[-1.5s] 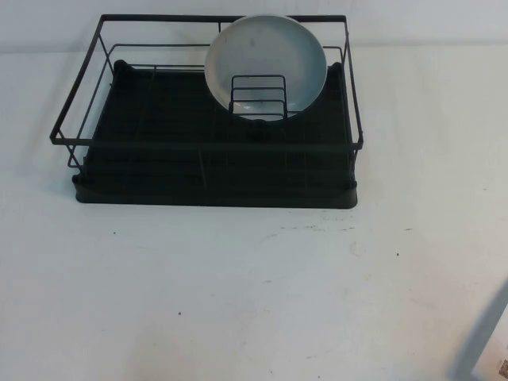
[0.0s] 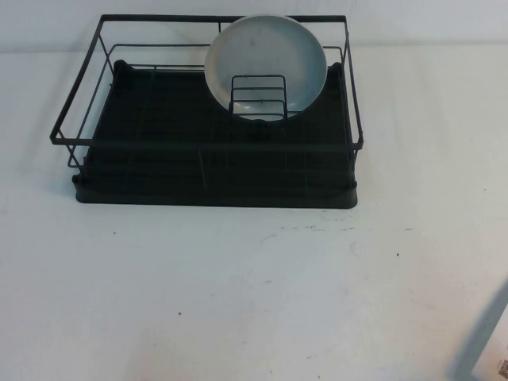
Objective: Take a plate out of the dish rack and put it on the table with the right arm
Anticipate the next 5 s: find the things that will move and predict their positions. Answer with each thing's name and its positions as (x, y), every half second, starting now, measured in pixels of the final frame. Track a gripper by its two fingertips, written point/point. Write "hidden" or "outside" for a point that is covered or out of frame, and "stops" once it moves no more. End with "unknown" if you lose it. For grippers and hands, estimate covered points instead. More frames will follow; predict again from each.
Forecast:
robot's right gripper: outside outside outside outside (506, 126)/(506, 126) (437, 40)/(437, 40) (334, 15)/(347, 7) (293, 36)/(310, 17) (294, 43)/(311, 23) (296, 51)/(313, 32) (296, 59)/(314, 42)

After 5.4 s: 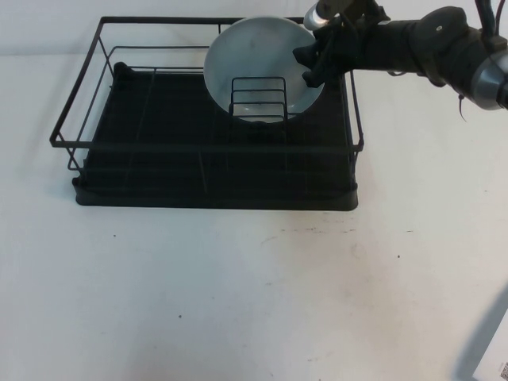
gray round plate: (264, 69) (263, 69) (264, 52) (266, 30) (267, 9) (292, 2) (324, 40) (335, 159) (295, 244) (276, 256) (269, 261)
robot's right gripper: (297, 55)/(314, 39) (306, 45)/(311, 40) (311, 42)/(312, 41) (313, 6)/(314, 4) outside outside outside (427, 154)/(428, 154) (378, 231)/(379, 231) (344, 252)/(345, 252) (333, 257)/(334, 257)

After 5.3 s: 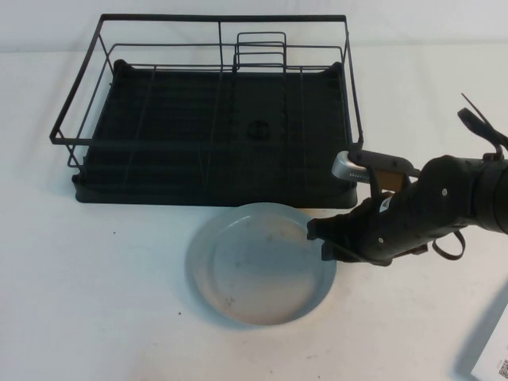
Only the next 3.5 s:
robot's right gripper: (325, 254)/(341, 256) (353, 237)/(377, 233) (459, 239)/(459, 239) outside outside outside outside outside

